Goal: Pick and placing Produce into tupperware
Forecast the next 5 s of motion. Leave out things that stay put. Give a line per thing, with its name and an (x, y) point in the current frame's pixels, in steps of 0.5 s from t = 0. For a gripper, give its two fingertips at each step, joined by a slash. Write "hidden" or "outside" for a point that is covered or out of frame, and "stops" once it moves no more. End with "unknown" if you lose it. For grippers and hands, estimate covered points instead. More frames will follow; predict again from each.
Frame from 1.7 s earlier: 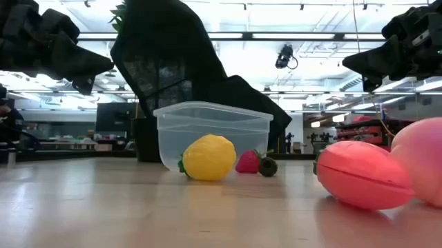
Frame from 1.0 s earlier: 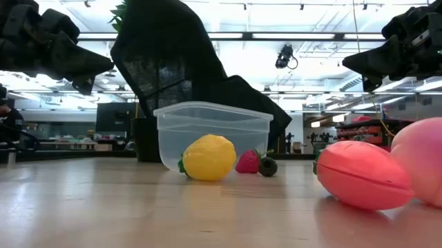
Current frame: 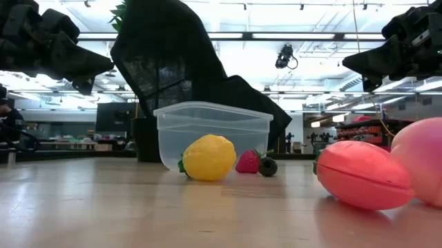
robot's left gripper: (113, 68)/(110, 65) (113, 68)/(110, 64) (113, 68)/(110, 64) (113, 68)/(111, 64) (107, 2)/outside outside outside outside outside outside outside
robot's right gripper: (344, 61)/(342, 63) (344, 61)/(342, 63) (344, 61)/(342, 63) (344, 61)/(342, 63) (343, 41)/(341, 45) outside/(350, 4) outside outside outside outside outside

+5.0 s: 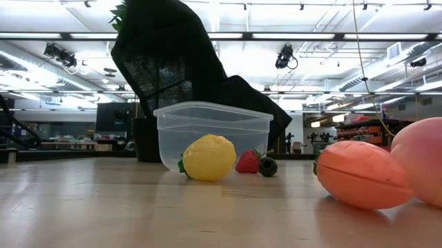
toy carrot: (363, 175) (363, 175) (363, 175) (363, 175) (361, 175) (356, 174) (352, 174) (353, 174) (346, 174) stops
robot's right gripper: outside outside outside outside outside outside outside outside outside/(385, 89) outside outside

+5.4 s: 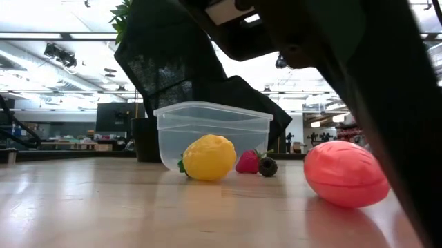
toy orange: hidden (441, 165) hidden (175, 15) (186, 63) (188, 94) (193, 108) (199, 120) (196, 125) (192, 125) (191, 124)
robot's right gripper: outside outside outside/(265, 2) (178, 10)/(175, 23) (178, 67)/(193, 75) (180, 99)/(198, 104) (184, 112)/(204, 116) (192, 126)/(213, 129) (183, 126)/(205, 131) (179, 124)/(203, 131) (177, 123)/(201, 131)

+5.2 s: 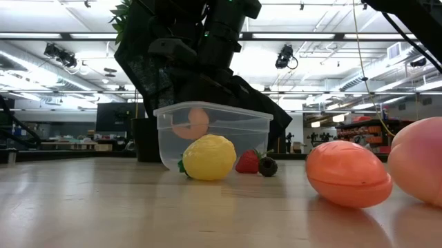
toy orange: (191, 124) (191, 136) (191, 148) stops
pink toy peach: (435, 162) (435, 162) (435, 162) (435, 162) (435, 162) (435, 162) (435, 162) (435, 162) (435, 162) (433, 162) (424, 162)
robot's right gripper: (177, 123)/(201, 131) (171, 120)/(197, 130) (199, 102)/(220, 112) (248, 39)/(262, 60) outside/(388, 49) outside outside/(392, 91) outside/(369, 94) outside/(382, 154) outside/(385, 178) outside/(360, 176)

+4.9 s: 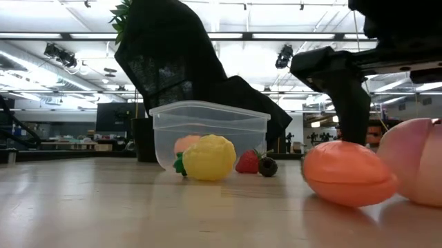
pink toy peach: (425, 162) (423, 161) (425, 161) (309, 95) (235, 64) (223, 85) (218, 108) (217, 113) (217, 114) (221, 121) (233, 138)
toy carrot: (349, 174) (363, 173) (359, 172) stops
robot's right gripper: outside/(362, 176) outside/(365, 177) outside/(379, 177) (328, 94)/(293, 91) (199, 56)/(207, 64) (206, 83)/(221, 93) (203, 108)/(221, 118) (199, 112)/(219, 122) stops

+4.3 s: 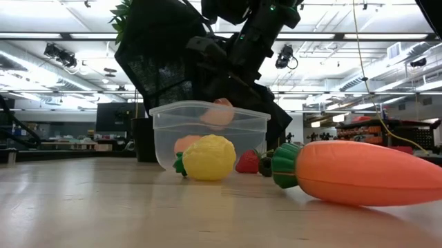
pink toy peach: (217, 114) (228, 131) (239, 148) (242, 152) stops
toy carrot: (359, 173) (359, 173) (360, 173) (360, 173) (360, 173) (358, 172) (354, 170) (336, 149) (308, 116) (246, 80) (211, 66)
robot's right gripper: (200, 112)/(220, 123) (200, 113)/(221, 123) (196, 110)/(217, 121) (193, 91)/(213, 108) outside/(233, 23) outside/(303, 7) (348, 133)/(359, 151) (337, 193)/(354, 197) (298, 118)/(312, 133) (195, 16)/(208, 36) (212, 61)/(211, 67)

